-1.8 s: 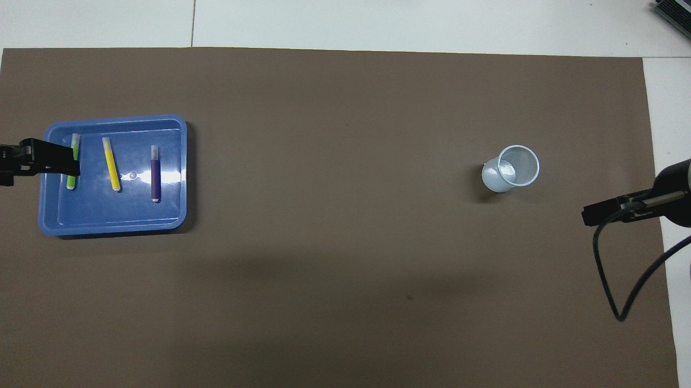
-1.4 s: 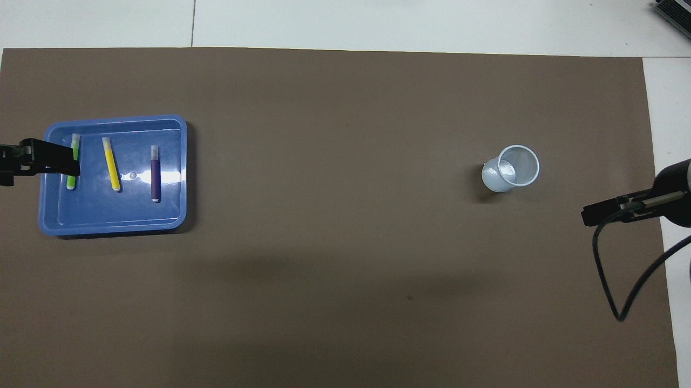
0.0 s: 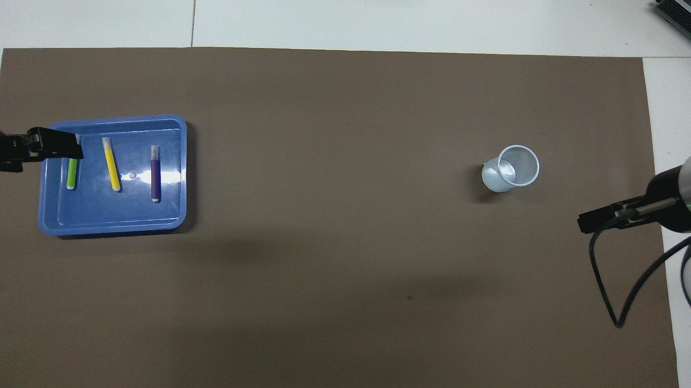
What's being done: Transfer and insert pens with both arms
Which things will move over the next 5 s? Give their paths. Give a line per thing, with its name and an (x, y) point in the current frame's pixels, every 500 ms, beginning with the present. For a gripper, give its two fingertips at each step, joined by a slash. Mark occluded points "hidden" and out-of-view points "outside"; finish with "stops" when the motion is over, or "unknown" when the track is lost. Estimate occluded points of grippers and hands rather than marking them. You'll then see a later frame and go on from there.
robot's left gripper: (77, 151)/(19, 163) (83, 149)/(28, 162) (76, 147)/(21, 161) (75, 149)/(21, 163) (85, 151)/(33, 164) (126, 146)/(82, 157) (156, 162)/(116, 167) (165, 163)/(126, 168) (166, 164)/(134, 168) (166, 163)/(138, 167) (167, 162)/(148, 164)

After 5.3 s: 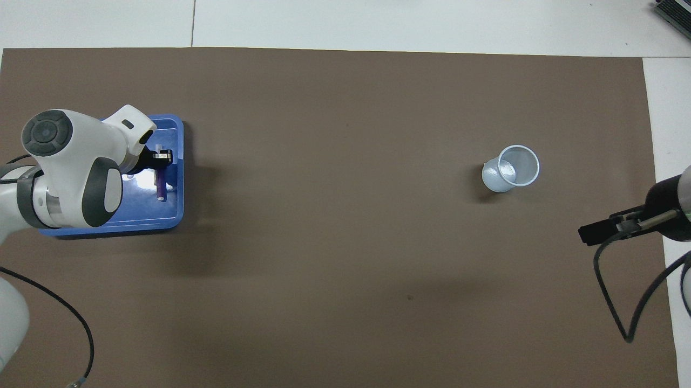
purple pen: (161, 174) (156, 177) (137, 178) (152, 178) (210, 170) (281, 186) (344, 202) (360, 194) (367, 191) (380, 190) (393, 191)
robot's left gripper: (163, 162)/(155, 163) (158, 167)/(151, 168) (139, 166)/(131, 168) (145, 161)/(138, 166) (198, 160)/(194, 167) (262, 170)/(260, 180) (330, 197)/(329, 207) (342, 186)/(342, 196) (351, 184)/(351, 194) (357, 183)/(357, 193) (367, 183)/(368, 193)
robot's right gripper: (639, 219)/(585, 235) (639, 218)/(585, 234) (639, 218)/(585, 234) (596, 210)/(552, 219) (537, 193)/(500, 184) (455, 200)/(419, 190) (431, 204)/(393, 197) (445, 210)/(414, 207) (439, 205)/(412, 200) (435, 192)/(411, 186) (413, 189)/(389, 183)

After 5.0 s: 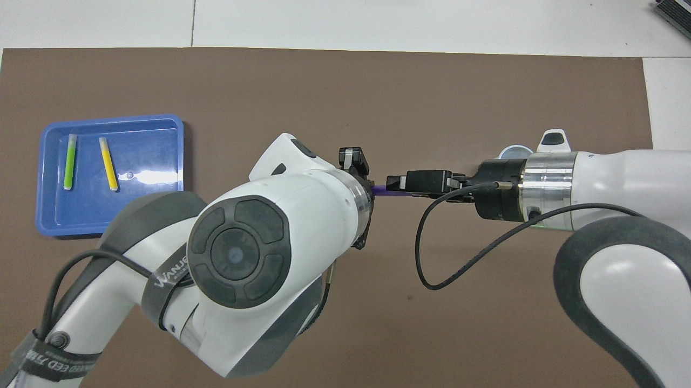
purple pen: (393, 191) (393, 191) (393, 190) (393, 188) (393, 188) (393, 188) (394, 190) (482, 193) (544, 186) (553, 175) (547, 160)
robot's left gripper: (367, 183)/(368, 193) (367, 183)/(368, 193) (367, 182)/(368, 192) (366, 181)/(367, 191) (367, 180)/(368, 190) (367, 170)/(369, 201) (349, 157)/(346, 214) (266, 144)/(249, 198) (172, 138)/(137, 180) (104, 139)/(56, 166) (88, 135)/(40, 147)
robot's right gripper: (413, 189)/(390, 183) (411, 188)/(392, 184) (407, 187)/(394, 184) (407, 186)/(397, 183) (405, 185)/(398, 183) (404, 185)/(397, 183) (422, 185)/(415, 184) (505, 186)/(495, 186) (570, 180)/(559, 182) (571, 163)/(561, 165) (564, 148)/(555, 150)

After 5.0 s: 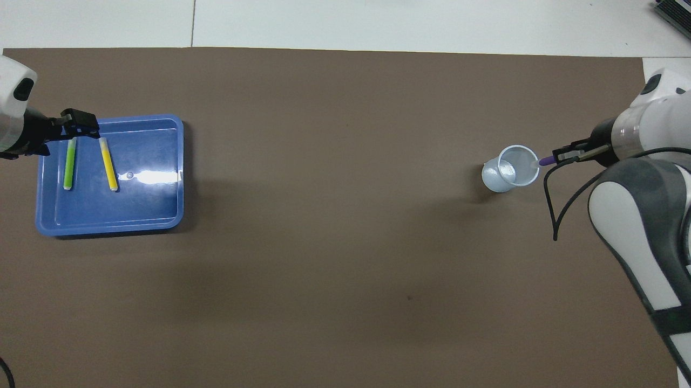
purple pen: (547, 161) (534, 157) (526, 159) (522, 169) (508, 174) (501, 171) stops
yellow pen: (108, 164) (108, 164) (108, 164) (108, 164) (108, 164) (109, 164) (110, 164) (101, 167) (99, 165) (142, 162) (247, 161)
robot's left gripper: (88, 134)/(41, 147) (98, 141)/(54, 146) (103, 143)/(63, 150) (115, 146)/(79, 153) (121, 151)/(90, 158) (115, 152)/(100, 155) (111, 153)/(104, 154) (100, 157)/(93, 159) (94, 152)/(87, 156) (161, 146)/(156, 152) (243, 151)/(240, 158)
robot's right gripper: (564, 148)/(555, 151) (554, 147)/(545, 149) (544, 149)/(536, 151) (557, 147)/(525, 154) (577, 146)/(535, 154) (606, 155)/(559, 165) (619, 159)/(569, 169) (618, 159)/(567, 169) (617, 159)/(566, 170) (613, 162)/(562, 172) (594, 172)/(548, 176)

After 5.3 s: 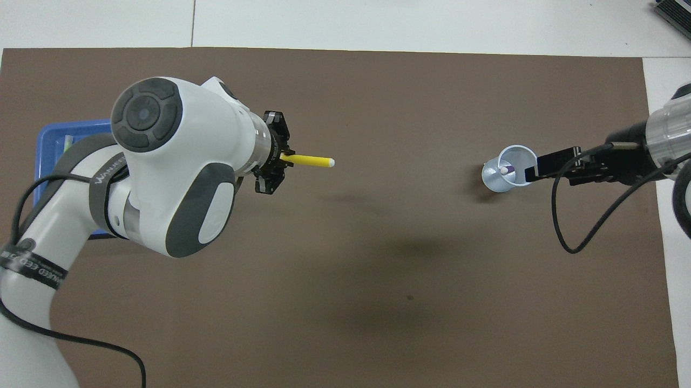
yellow pen: (303, 160) (382, 171) (419, 172) (425, 165) (425, 161) (427, 161) (428, 161) (429, 162) (433, 163) stops
robot's left gripper: (287, 152)/(286, 160) (364, 168)/(365, 177) (403, 169)/(405, 178) (403, 159)/(405, 168) (405, 158)/(407, 167) (406, 158)/(408, 167) (407, 159)/(409, 168) (411, 162)/(413, 171) stops
robot's right gripper: (572, 179)/(531, 177) (521, 159)/(495, 139) (469, 168)/(441, 151) (478, 179)/(452, 167) (465, 176)/(439, 166) (461, 174)/(439, 165) (462, 170)/(441, 162) (455, 165)/(437, 158) (452, 164)/(438, 158) (450, 163)/(439, 159) (447, 162)/(440, 160)

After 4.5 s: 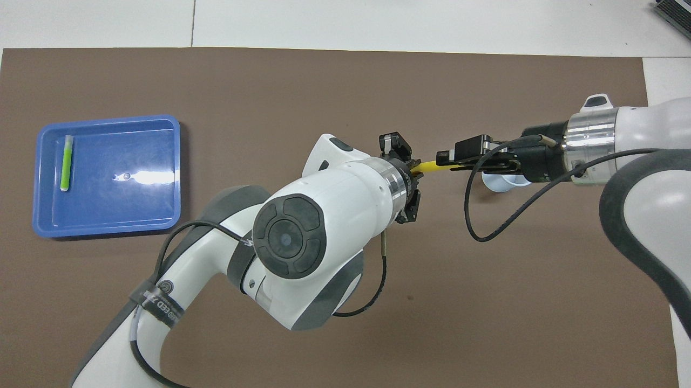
yellow pen: (437, 165) (437, 165) (437, 165) (458, 166) (505, 164) (534, 154) (527, 151) (517, 160) (523, 167) stops
robot's left gripper: (416, 161)/(418, 170) (416, 161)/(418, 170) (414, 154)/(418, 177) (404, 137)/(412, 189) (360, 108)/(374, 161) (282, 67)/(306, 117) (237, 67)/(254, 118) (191, 100)/(178, 147) (136, 116)/(107, 154) (94, 127)/(53, 151) (80, 131)/(31, 138)
robot's right gripper: (450, 163)/(439, 159) (447, 162)/(440, 160) (448, 162)/(441, 159) (471, 160)/(464, 159) (522, 158)/(513, 159) (551, 142)/(543, 145) (541, 143)/(533, 145) (546, 145)/(525, 151) (561, 145)/(523, 154) (600, 155)/(553, 166) (618, 163)/(569, 174)

